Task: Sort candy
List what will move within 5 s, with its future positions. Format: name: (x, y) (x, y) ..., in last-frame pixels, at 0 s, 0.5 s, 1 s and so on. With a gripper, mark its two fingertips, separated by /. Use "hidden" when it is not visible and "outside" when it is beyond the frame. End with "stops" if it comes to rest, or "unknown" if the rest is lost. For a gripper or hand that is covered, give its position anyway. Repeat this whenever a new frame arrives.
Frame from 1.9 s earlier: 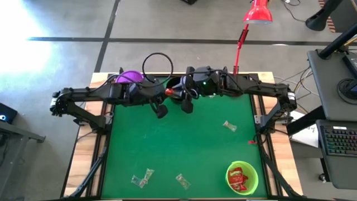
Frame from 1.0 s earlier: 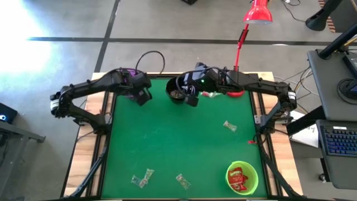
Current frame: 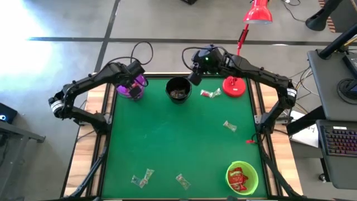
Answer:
robot's left gripper: (128, 80)/(128, 80) (131, 80)/(131, 81) (131, 78)/(134, 82) (134, 71)/(136, 75) (133, 72)/(135, 76) (132, 72)/(135, 76) stops
robot's right gripper: (191, 66)/(194, 62) (195, 62)/(198, 58) (197, 68)/(200, 63) (199, 83)/(202, 78) (198, 94)/(201, 89) (202, 94)/(204, 89) (206, 95)/(208, 90) (206, 93)/(208, 89) (207, 94)/(210, 90) (208, 93)/(210, 90) (209, 92)/(210, 91)

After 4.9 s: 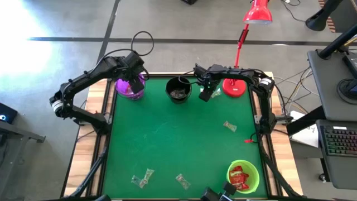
pink candy in clear wrapper: (206, 93) (206, 92) (203, 87) (192, 78) (185, 82) (182, 88) (180, 92) stops
robot's left gripper: (133, 75)/(136, 79) (133, 75)/(136, 79) (134, 75)/(136, 79) (134, 75)/(136, 79) (133, 75)/(135, 79) (131, 77)/(134, 81) (131, 77)/(134, 81) (131, 79)/(134, 83) (128, 81)/(130, 85) (130, 90)/(135, 96) (134, 122)/(138, 128)
robot's right gripper: (209, 92)/(210, 90) (210, 92)/(210, 92) (209, 88)/(209, 88) (194, 80)/(194, 80) (187, 82)/(187, 82) (183, 87)/(183, 87) (181, 84)/(182, 82) (177, 75)/(178, 72) (180, 63)/(182, 60) (187, 66)/(189, 63) (193, 71)/(195, 67)

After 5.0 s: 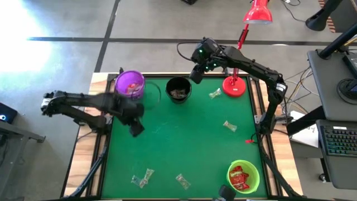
pale candy in clear wrapper: (148, 176) (148, 176) (148, 176) (148, 176) (147, 176) (146, 175) (145, 169) hidden hidden (168, 84) (175, 83)
robot's left gripper: (134, 122)/(138, 128) (141, 147)/(147, 152) (143, 165)/(149, 170) (148, 174)/(153, 178) (146, 174)/(151, 179) (147, 174)/(148, 174) (147, 168)/(147, 168) (153, 143)/(153, 143) (160, 110)/(160, 110) (168, 86)/(168, 86) (175, 83)/(175, 83)
robot's right gripper: (193, 71)/(195, 67) (194, 67)/(196, 64) (195, 69)/(198, 66) (194, 73)/(196, 69) (194, 74)/(196, 70) (196, 75)/(198, 72) (199, 77)/(201, 74) (202, 78)/(204, 74) stops

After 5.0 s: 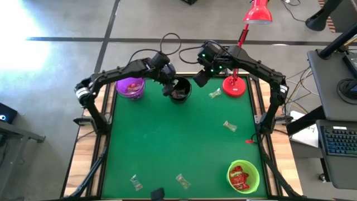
pale candy in clear wrapper: (175, 83) (172, 84) (175, 92) stops
robot's left gripper: (175, 83)/(175, 83) (171, 85)/(171, 85) (172, 84)/(172, 86) (166, 82)/(167, 85) (155, 87)/(156, 90) (146, 88)/(147, 91) (138, 87)/(138, 91) stops
robot's right gripper: (201, 77)/(204, 75) (201, 77)/(204, 75) (200, 79)/(203, 76) (196, 95)/(199, 92) (197, 113)/(199, 109) (189, 114)/(191, 111) (186, 132)/(189, 128) (184, 157)/(188, 152) (182, 174)/(186, 169) (184, 183)/(187, 177) (187, 183)/(190, 177)

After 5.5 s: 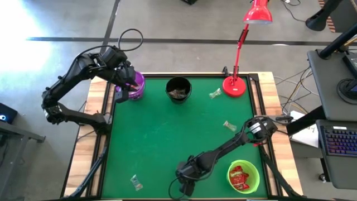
brown candy in clear wrapper: hidden hidden hidden hidden (184, 183) (184, 183) (184, 183) (184, 184) (184, 184) (183, 169) (181, 139)
robot's right gripper: (188, 187)/(190, 181) (188, 186)/(190, 182) (190, 184)/(190, 184) (190, 183)/(190, 183) (190, 182)/(191, 181) (189, 183)/(191, 179) (187, 184)/(188, 179) (187, 183)/(189, 178) (189, 181)/(189, 181) (192, 169)/(192, 169) (186, 137)/(186, 137)

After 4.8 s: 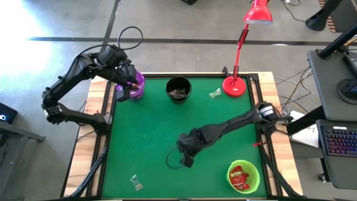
brown candy in clear wrapper: (182, 158) (180, 111) (180, 91) (179, 92) stops
pale candy in clear wrapper: hidden (230, 126) (230, 126) (230, 126) (230, 126) (230, 126) (230, 126) (230, 126) (230, 126) (229, 127) (220, 122)
robot's right gripper: (187, 153)/(187, 153) (184, 117)/(184, 117) (183, 96)/(183, 96) (183, 88)/(183, 88) (189, 89)/(192, 86) (218, 101)/(221, 96) (234, 116)/(237, 110) (229, 125)/(232, 119) (226, 128)/(229, 123) (227, 128)/(227, 127) (208, 116)/(209, 116)

